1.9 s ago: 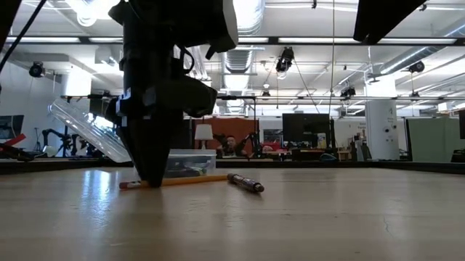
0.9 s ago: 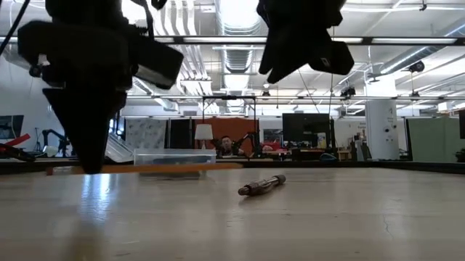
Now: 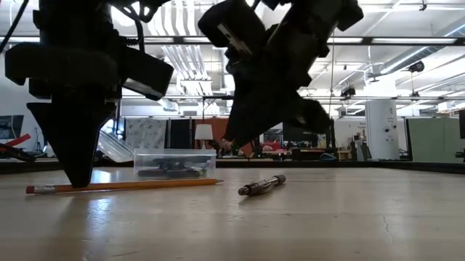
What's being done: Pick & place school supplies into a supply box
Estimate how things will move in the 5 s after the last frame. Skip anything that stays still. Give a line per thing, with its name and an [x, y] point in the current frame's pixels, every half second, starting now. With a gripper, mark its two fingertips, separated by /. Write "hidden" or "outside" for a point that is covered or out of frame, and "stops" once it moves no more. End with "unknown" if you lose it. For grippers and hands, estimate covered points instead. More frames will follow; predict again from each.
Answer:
orange pencil: [125, 186] [125, 186] [137, 174] [138, 175] [137, 179] [136, 183] [136, 187] [136, 188] [138, 181] [144, 170] [154, 162]
robot's left gripper: [82, 179]/[81, 181] [81, 182]/[81, 184] [86, 183]/[85, 184] [86, 183]/[85, 184] [83, 185]/[83, 187] [100, 163]/[100, 163] [81, 160]/[78, 155] [57, 185]/[52, 184] [58, 186]/[54, 185] [71, 184]/[69, 182] [88, 182]/[88, 181]
robot's right gripper: [228, 140]/[234, 145] [213, 155]/[218, 158] [211, 174]/[216, 177] [212, 170]/[217, 173] [220, 171]/[225, 174] [233, 185]/[238, 188] [231, 184]/[236, 187] [226, 159]/[231, 163] [223, 172]/[228, 176] [229, 180]/[234, 183] [231, 183]/[236, 186]

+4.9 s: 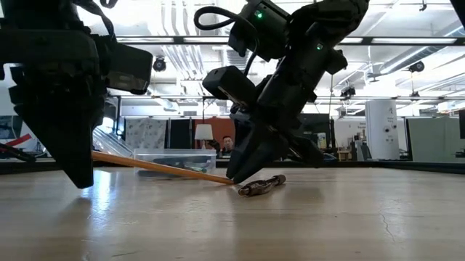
orange pencil: [153, 166] [160, 144] [171, 65] [166, 121] [174, 134] [179, 143] [185, 152] [190, 161] stops
dark pen: [262, 186] [262, 186] [262, 186] [262, 186] [262, 186] [262, 186] [262, 186] [262, 186] [232, 153] [201, 121] [175, 109]
clear plastic box with hinged lid: [139, 149] [139, 149] [139, 149] [134, 152] [132, 154] [132, 152] stops
robot's left gripper: [87, 181]/[86, 181] [93, 155]/[93, 155] [163, 65]/[163, 65] [172, 123]/[172, 123] [169, 131]/[171, 130] [181, 106]/[188, 100] outside outside outside outside outside
robot's right gripper: [231, 183]/[236, 186] [234, 149]/[239, 152] [268, 75]/[271, 78] [272, 83]/[275, 86] [272, 84]/[276, 87] [285, 92]/[289, 96] [313, 141]/[310, 141] [287, 161]/[263, 154] [283, 203]/[266, 198] [302, 176]/[301, 177] [171, 105]/[174, 108]

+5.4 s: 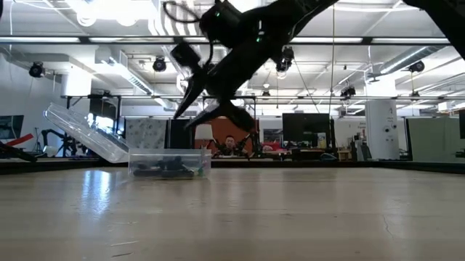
orange pencil: [190, 161] [190, 161] [190, 161] [190, 161] [190, 161] [187, 164] [182, 168] [182, 169] [182, 169] [182, 169] [186, 169]
robot's left gripper: outside outside outside outside outside outside outside [93, 11]/[98, 4] [36, 89]/[37, 89] [40, 104]/[40, 104] [61, 131]/[61, 131]
robot's right gripper: [174, 118]/[183, 127] [237, 128]/[234, 131] [220, 139]/[218, 140] [197, 146]/[197, 146] [177, 130]/[179, 131] [191, 147]/[189, 145] [170, 138]/[171, 135] [225, 123]/[227, 122] [231, 129]/[234, 130] [230, 130]/[234, 131] [227, 129]/[232, 130]

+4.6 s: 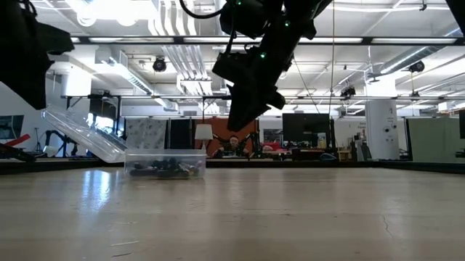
orange pencil: [182, 169] [187, 169] [234, 169] [214, 169] [207, 171] [200, 171] [197, 172] [197, 172] [205, 171] [201, 171] [199, 171]
dark pen: [166, 165] [172, 165] [220, 165] [199, 166] [193, 166] [186, 167] [182, 167] [182, 167] [191, 167] [187, 167] [185, 167]
clear plastic box with hinged lid: [130, 150] [137, 151] [199, 148] [195, 146] [197, 154] [189, 159] [185, 159] [185, 159] [194, 159] [190, 159] [189, 159]
robot's left gripper: [40, 107]/[40, 107] [71, 133]/[71, 133] [137, 110]/[137, 110] [184, 106]/[184, 106] [198, 142]/[198, 142] [196, 153]/[196, 153] [185, 164]/[185, 164] [185, 164]/[185, 164] [192, 153]/[192, 153] [183, 68]/[183, 68] [134, 49]/[134, 49]
robot's right gripper: [229, 130]/[233, 131] [228, 129]/[232, 130] [253, 163]/[259, 165] [236, 156]/[242, 159] [262, 128]/[267, 131] [249, 157]/[255, 159] [235, 160]/[241, 163] [226, 156]/[232, 159] [234, 159]/[241, 162] [271, 96]/[274, 98] [310, 39]/[311, 45]

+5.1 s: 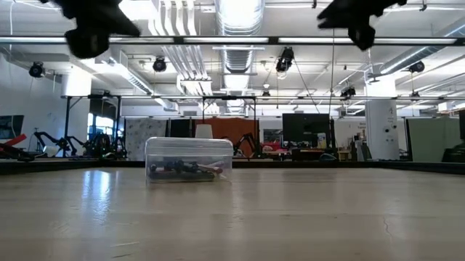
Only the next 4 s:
robot's left gripper: [138, 35]/[138, 35] [141, 1]/[141, 1] [98, 27]/[98, 27] [107, 54]/[107, 54] [109, 83]/[109, 83] [108, 107]/[108, 107] [104, 125]/[104, 125] [102, 131]/[102, 131] [102, 131]/[102, 131]
robot's right gripper: [315, 23]/[316, 30] [337, 1]/[333, 11] [363, 19]/[359, 27] [368, 36]/[365, 42] [362, 55]/[359, 61] stops

